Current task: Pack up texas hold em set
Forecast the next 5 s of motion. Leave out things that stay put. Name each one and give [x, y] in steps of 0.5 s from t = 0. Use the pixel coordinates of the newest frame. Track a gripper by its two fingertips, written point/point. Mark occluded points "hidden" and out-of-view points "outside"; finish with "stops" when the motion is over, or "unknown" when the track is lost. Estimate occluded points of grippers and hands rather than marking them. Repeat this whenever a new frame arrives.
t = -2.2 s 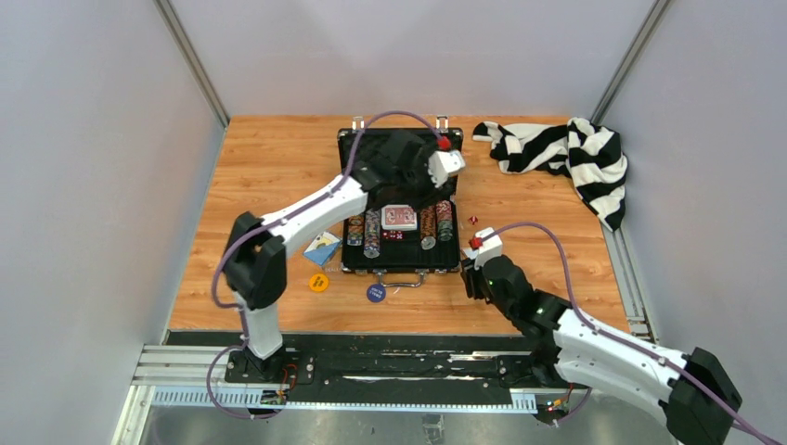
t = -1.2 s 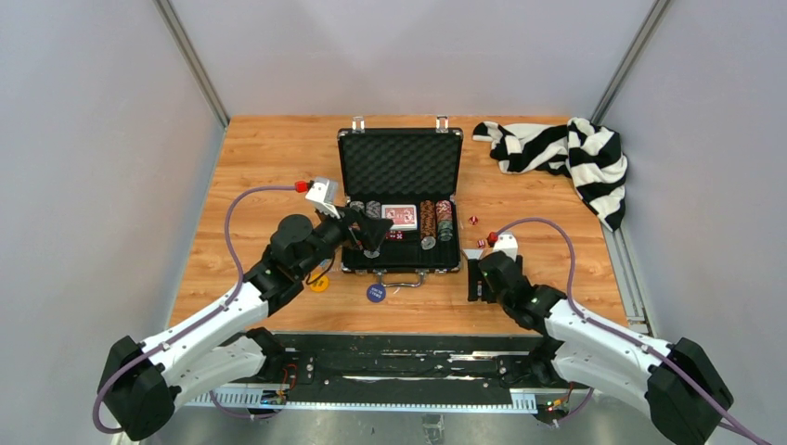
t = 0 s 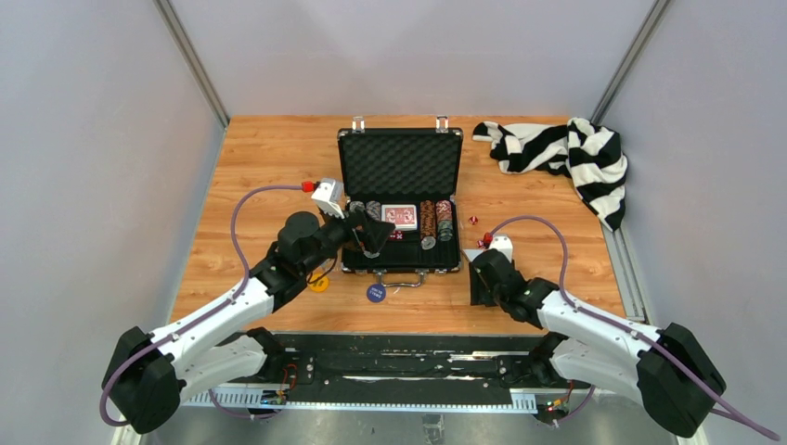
robot's left gripper: [366, 216]/[393, 223] [367, 218]/[394, 225] [393, 228]/[416, 230] [419, 251]/[433, 245] [431, 258]/[440, 253] [437, 265]/[445, 262] [440, 268]/[444, 267] [439, 265]/[439, 265] [426, 226]/[427, 228] [430, 238]/[430, 240] [428, 245]/[429, 247]
robot's right gripper: [474, 291]/[494, 289] [476, 290]/[489, 289] [473, 283]/[486, 281] [456, 276]/[467, 270] [442, 273]/[453, 265] [438, 270]/[448, 261] [437, 270]/[447, 262] [437, 269]/[447, 261] [449, 276]/[460, 267] stops

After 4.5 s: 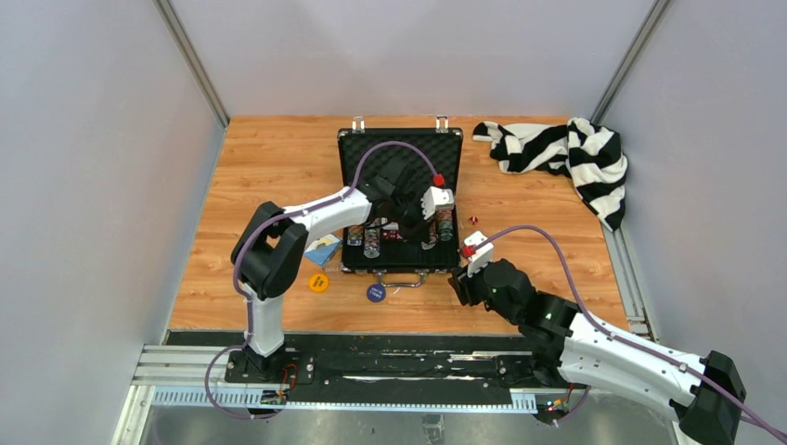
robot's left gripper: [430, 239]/[431, 241] [428, 244]/[429, 247] [430, 242]/[432, 250] [432, 221]/[434, 231] [347, 167]/[379, 178] [296, 226]/[327, 212] [293, 251]/[318, 232] [291, 238]/[319, 227] [300, 243]/[330, 235] stops
robot's right gripper: [449, 278]/[461, 270] [451, 279]/[462, 271] [451, 279]/[462, 271] [449, 278]/[461, 270] [440, 281]/[451, 272] [409, 274]/[426, 261] [357, 292]/[373, 273] [398, 254]/[418, 241] [462, 220]/[484, 217] [465, 217]/[486, 214] [465, 222]/[481, 220]

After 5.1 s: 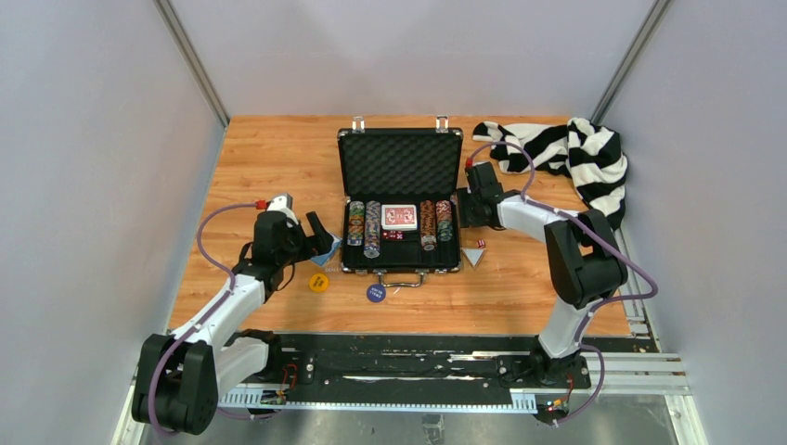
robot's right gripper: [465, 222]/[481, 220] [470, 220]/[476, 220] [460, 210]/[464, 209] [413, 222]/[418, 220] [406, 238]/[410, 236] [399, 239]/[414, 233] [399, 229]/[415, 222] [469, 233]/[487, 230] [472, 245]/[485, 243] [476, 244]/[483, 243] [476, 229]/[481, 228]

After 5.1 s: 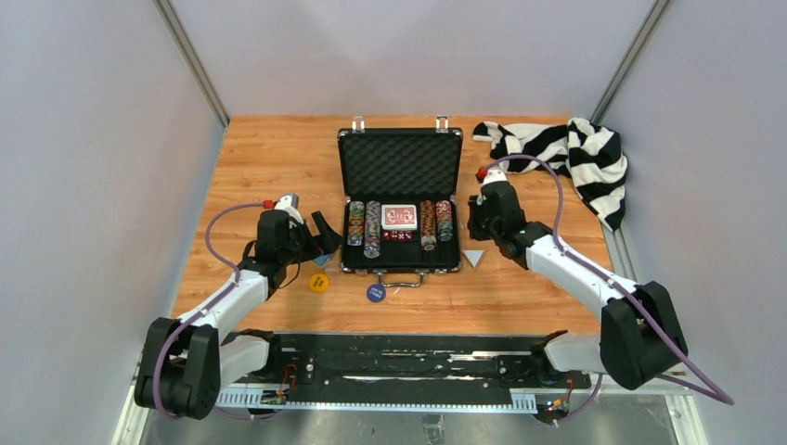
blue card deck: [322, 248] [322, 248] [322, 248] [322, 248] [322, 248] [322, 248] [322, 248] [322, 248] [321, 249] [318, 246] [351, 215]
robot's left gripper: [315, 245]/[342, 237] [315, 246]/[342, 238] [315, 245]/[342, 237] [315, 245]/[342, 237] [316, 245]/[342, 238] [317, 245]/[345, 238] [293, 235]/[327, 235] [307, 242]/[338, 250] [311, 242]/[340, 251] [310, 244]/[332, 252] [336, 209]/[357, 223]
robot's right gripper: [469, 224]/[474, 224] [414, 222]/[419, 220] [413, 234]/[418, 232] [410, 235]/[418, 231] [407, 230]/[418, 225] [442, 236]/[462, 230] [443, 250]/[463, 243] [441, 265]/[459, 256] [441, 264]/[459, 256] [441, 264]/[459, 256] [428, 260]/[445, 251]

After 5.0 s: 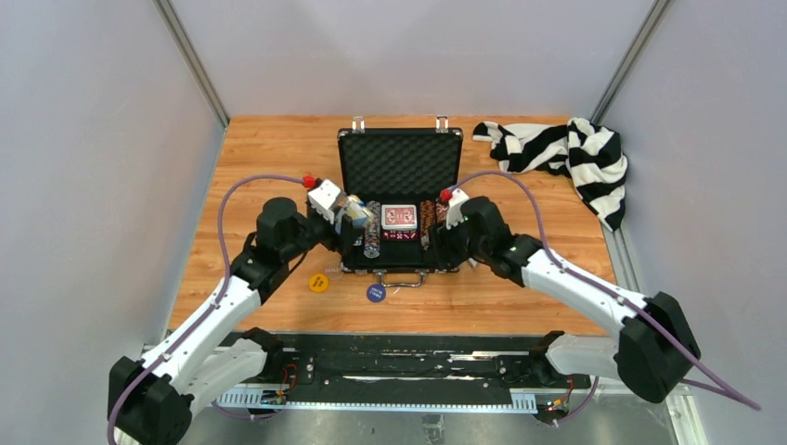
blue card deck: [354, 213] [379, 237] [393, 247] [392, 241] [393, 239] [395, 237] [402, 237] [409, 236] [406, 241] [402, 242] [400, 243]
robot's left gripper: [344, 210]/[364, 227] [391, 238]/[400, 264] [393, 234]/[402, 260] [388, 233]/[399, 258] [387, 230]/[398, 255] [390, 234]/[400, 258] [368, 224]/[386, 246] [321, 223]/[348, 230] [314, 229]/[342, 234] stops
robot's right gripper: [425, 257]/[441, 247] [401, 222]/[416, 210] [399, 242]/[410, 233] [401, 237]/[402, 237] [396, 243]/[407, 235] [392, 248]/[397, 244] [404, 237]/[408, 235] [411, 236]/[415, 236] [408, 242]/[412, 242] [401, 244]/[405, 244] [400, 244]/[405, 245]

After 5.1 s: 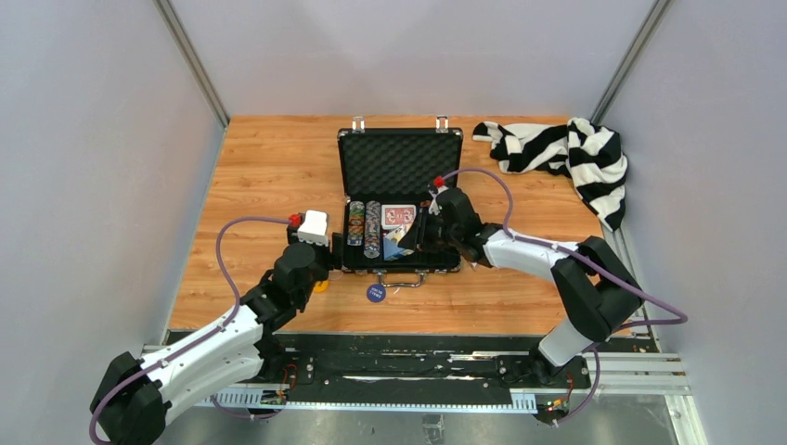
robot's left gripper: [314, 232]/[340, 237] [316, 234]/[342, 239] [316, 234]/[342, 239] [319, 236]/[344, 242] [313, 240]/[348, 243] [325, 237]/[360, 240] [339, 233]/[372, 238] [343, 234]/[375, 240] stops
robot's right gripper: [400, 245]/[404, 245] [404, 249]/[409, 250] [401, 252]/[417, 252] [417, 245]/[419, 245] [416, 253]/[416, 253] [435, 237]/[448, 235] [466, 254]/[486, 251] [465, 261]/[485, 256] [474, 250]/[494, 246] stops

